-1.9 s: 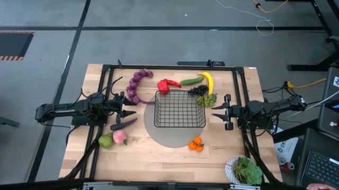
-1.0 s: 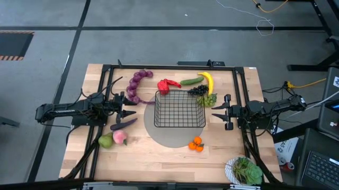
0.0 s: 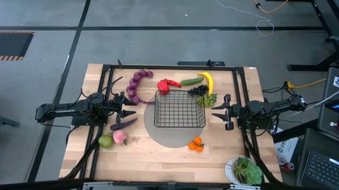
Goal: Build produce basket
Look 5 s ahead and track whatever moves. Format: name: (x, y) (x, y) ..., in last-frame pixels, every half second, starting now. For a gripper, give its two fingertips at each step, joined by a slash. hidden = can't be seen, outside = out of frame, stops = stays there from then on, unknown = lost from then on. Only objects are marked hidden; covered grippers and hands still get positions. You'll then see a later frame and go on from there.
robot's left gripper: (137, 105)/(137, 112) (137, 105)/(137, 112) (137, 105)/(137, 112) (137, 105)/(137, 112) (137, 103)/(137, 110) (137, 108)/(134, 115) (126, 127)/(119, 135) (152, 116)/(150, 125) (169, 120)/(169, 129) (183, 132)/(180, 141) (201, 136)/(199, 145)
robot's right gripper: (212, 114)/(212, 109) (212, 115)/(211, 111) (212, 107)/(212, 103) stops

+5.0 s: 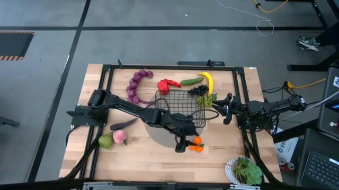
robot's left gripper: (201, 136)/(199, 145) (194, 137)/(193, 145) (201, 128)/(198, 137) (199, 139)/(195, 148) (202, 139)/(199, 148) (200, 138)/(199, 147) stops

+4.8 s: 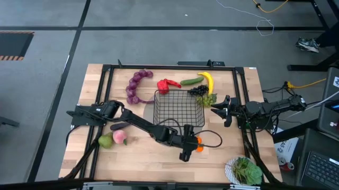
cluster of three oranges: (196, 145) (196, 145) (196, 145) (196, 145) (195, 144) (194, 144) (194, 144) (194, 145) (196, 145) (198, 142) (192, 125)
robot's left gripper: (198, 140)/(197, 149) (198, 139)/(197, 147) (202, 139)/(200, 147) (199, 145)/(201, 155) (197, 145)/(203, 150) (192, 140)/(199, 145) (191, 138)/(197, 142) (193, 139)/(198, 142) (195, 140)/(196, 141) (206, 146)/(206, 146) (207, 132)/(207, 132)
robot's right gripper: (211, 109)/(211, 106) (211, 110)/(211, 106) (211, 111)/(211, 107) (211, 113)/(211, 110) (211, 116)/(211, 112) stops

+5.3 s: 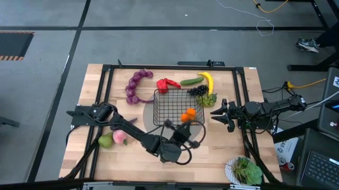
cluster of three oranges: (189, 115) (189, 108) (184, 117) stops
robot's left gripper: (191, 118)/(191, 118) (194, 110)/(195, 111) (191, 117)/(194, 119) (183, 129)/(186, 132) (181, 116)/(184, 118) (160, 104)/(163, 106) (141, 112)/(143, 113) (131, 123)/(131, 123) (130, 124)/(131, 124) (123, 118)/(129, 121) (121, 114)/(125, 120)

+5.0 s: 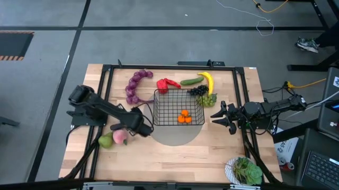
purple eggplant: (123, 125) (123, 125) (123, 125) (123, 124) (124, 118) (141, 104) (159, 100) (176, 101) (183, 104) (182, 111) (177, 110)
pink peach: (120, 137) (120, 137) (120, 137) (119, 140) (122, 146) stops
green pear: (106, 141) (106, 141) (106, 141) (106, 142) (105, 147) stops
robot's left gripper: (121, 114)/(125, 120) (121, 115)/(126, 120) (125, 121)/(129, 126) (125, 123)/(128, 128) (122, 121)/(123, 122) (144, 98)/(145, 99) (174, 95)/(175, 96) (182, 91)/(183, 93) (187, 103)/(188, 105) (187, 108)/(188, 110) (183, 98)/(188, 104)

